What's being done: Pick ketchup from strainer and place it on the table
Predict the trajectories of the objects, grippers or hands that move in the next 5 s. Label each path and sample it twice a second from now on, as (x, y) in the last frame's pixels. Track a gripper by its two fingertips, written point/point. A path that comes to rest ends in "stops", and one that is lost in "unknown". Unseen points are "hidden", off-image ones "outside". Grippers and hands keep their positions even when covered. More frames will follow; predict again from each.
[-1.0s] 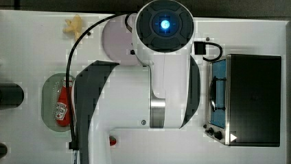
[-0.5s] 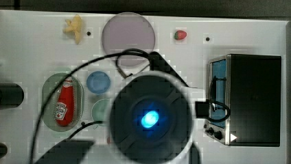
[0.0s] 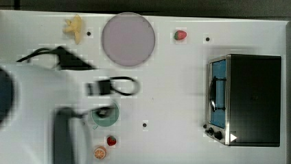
red ketchup bottle: hidden (65, 103) (65, 103) (65, 103) (65, 103) (66, 102) (66, 101) (62, 95) (51, 88) (66, 73) (121, 48)
gripper: (103, 104)/(77, 86) (58, 122)/(32, 115) (45, 123)/(20, 121) (67, 124)/(46, 124) (73, 116)/(52, 117) (74, 117)/(55, 116) (71, 117)/(58, 116) (67, 114)/(53, 113) (48, 111)/(31, 106) (66, 94)/(50, 88) (127, 73)/(112, 66)

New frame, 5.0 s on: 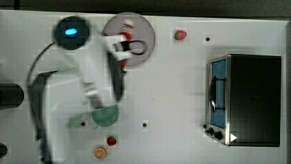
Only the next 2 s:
red ketchup bottle: (121, 48) hidden hidden (165, 84) (165, 85)
gripper: (121, 74)/(106, 67) (174, 74)/(160, 66) (169, 88)/(157, 81) (161, 100)/(144, 92) (168, 83)/(148, 73)

